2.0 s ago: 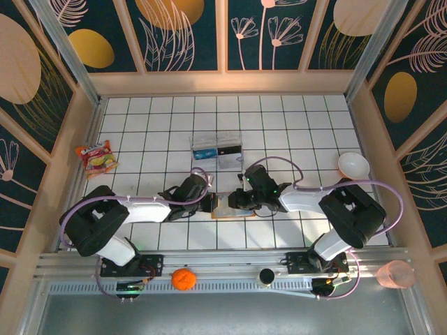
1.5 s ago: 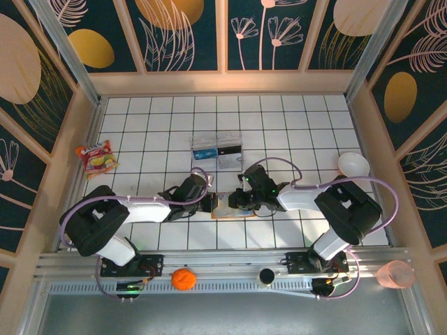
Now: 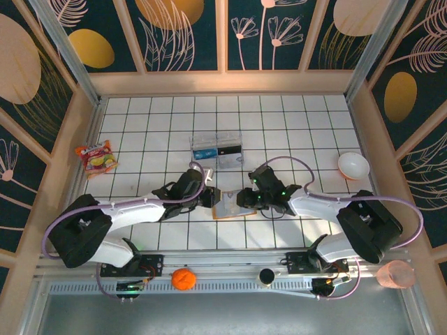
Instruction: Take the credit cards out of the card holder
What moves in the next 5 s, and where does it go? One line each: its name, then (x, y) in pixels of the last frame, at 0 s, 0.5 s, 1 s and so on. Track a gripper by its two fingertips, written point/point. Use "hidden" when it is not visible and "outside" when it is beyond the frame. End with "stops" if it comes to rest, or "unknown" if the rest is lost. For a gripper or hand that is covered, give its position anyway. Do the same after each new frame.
white patterned credit card: (231, 202) (231, 202) (233, 201) (240, 190) (234, 176) (226, 174) (224, 175) (226, 170) (228, 163) (230, 156) (230, 159)
robot's left gripper: (218, 191)/(221, 192) (225, 201)/(226, 201) (226, 200)/(226, 200) (225, 197)/(227, 198) (215, 176)/(221, 177) (219, 174)/(222, 175) (220, 176)/(220, 176) (227, 158)/(227, 158) (231, 141)/(231, 141) (232, 148)/(232, 148) (230, 153)/(230, 153)
robot's right gripper: (237, 200)/(242, 200) (236, 201)/(241, 201) (236, 200)/(236, 200) (247, 190)/(247, 190) (239, 174)/(239, 174) (231, 173)/(231, 173) (229, 174)/(229, 174) (252, 165)/(255, 165) (266, 171)/(268, 172) (270, 174)/(272, 175) (271, 175)/(273, 176)

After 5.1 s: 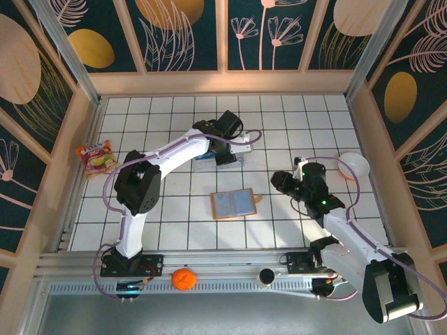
robot's left gripper: (230, 154)/(230, 154) (228, 158)/(228, 158) (228, 155)/(229, 159) (230, 131)/(235, 142) (201, 137)/(222, 143) (179, 165)/(197, 163) (180, 169)/(195, 167) (199, 189)/(203, 188) (213, 197)/(213, 197) stops
robot's right gripper: (271, 175)/(274, 176) (271, 175)/(273, 176) (271, 175)/(273, 176) (261, 179)/(266, 181) (226, 193)/(233, 190) (212, 205)/(220, 200) (217, 202)/(217, 202) (218, 198)/(218, 198) (216, 200)/(216, 200) (219, 200)/(219, 200) (237, 196)/(243, 195)

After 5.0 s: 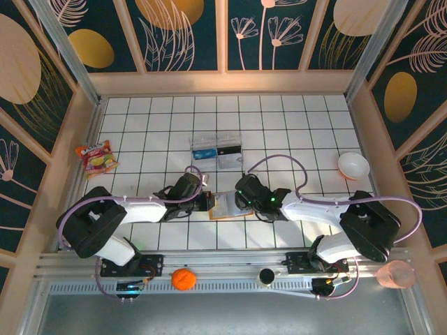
robot's right gripper: (238, 196)/(244, 195) (236, 190)/(241, 189) (233, 203)/(236, 202) (245, 201)/(248, 200) (225, 201)/(228, 201) (221, 202)/(225, 202) (222, 204)/(225, 204) (226, 204)/(232, 202) (229, 198)/(235, 197) (230, 199)/(235, 199) (228, 200)/(232, 200)

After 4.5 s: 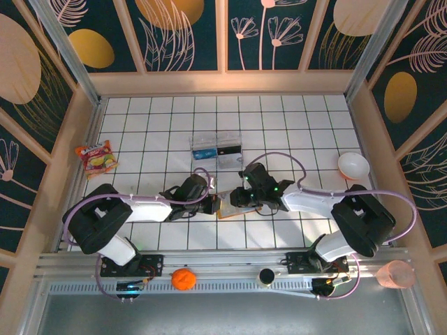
robot's right gripper: (230, 199)/(235, 199) (228, 200)/(232, 200) (227, 202)/(231, 201) (231, 202)/(235, 201) (232, 203)/(234, 203) (235, 204)/(235, 204) (232, 206)/(235, 206) (232, 204)/(234, 205) (231, 206)/(233, 206) (234, 206)/(234, 206) (236, 207)/(238, 207)

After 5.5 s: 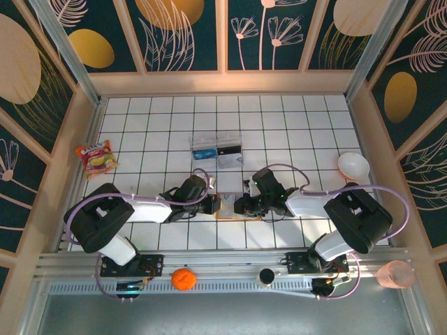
white patterned credit card: (228, 205) (227, 205) (226, 205) (226, 205) (226, 205) (227, 204) (229, 203) (229, 203) (230, 202) (234, 200) (239, 193)
robot's right gripper: (232, 210)/(234, 210) (233, 210)/(233, 210) (237, 208)/(237, 208) (231, 202)/(235, 202) (226, 206)/(231, 205) (229, 205)/(234, 205) (234, 202)/(240, 202) (233, 202)/(238, 202) (232, 203)/(237, 203) (235, 201)/(235, 201) (246, 194)/(246, 194)

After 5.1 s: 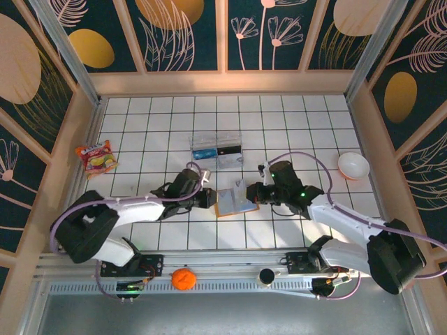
white patterned credit card: (240, 191) (226, 174) (219, 176) (216, 177) (224, 167) (241, 154) (236, 149) (231, 159) stops
robot's left gripper: (216, 194)/(217, 194) (215, 184)/(220, 184) (214, 179)/(216, 179) (212, 177)/(212, 177) (221, 164)/(221, 164) (243, 149)/(243, 149) (240, 146)/(240, 146) (232, 156)/(232, 157) (233, 154)/(233, 154) (231, 156)/(231, 156) (231, 154)/(231, 159)
robot's right gripper: (245, 192)/(245, 192) (233, 175)/(233, 175) (222, 180)/(222, 180) (222, 180)/(222, 180) (248, 168)/(249, 168) (265, 175)/(265, 175) (271, 176)/(272, 176) stops

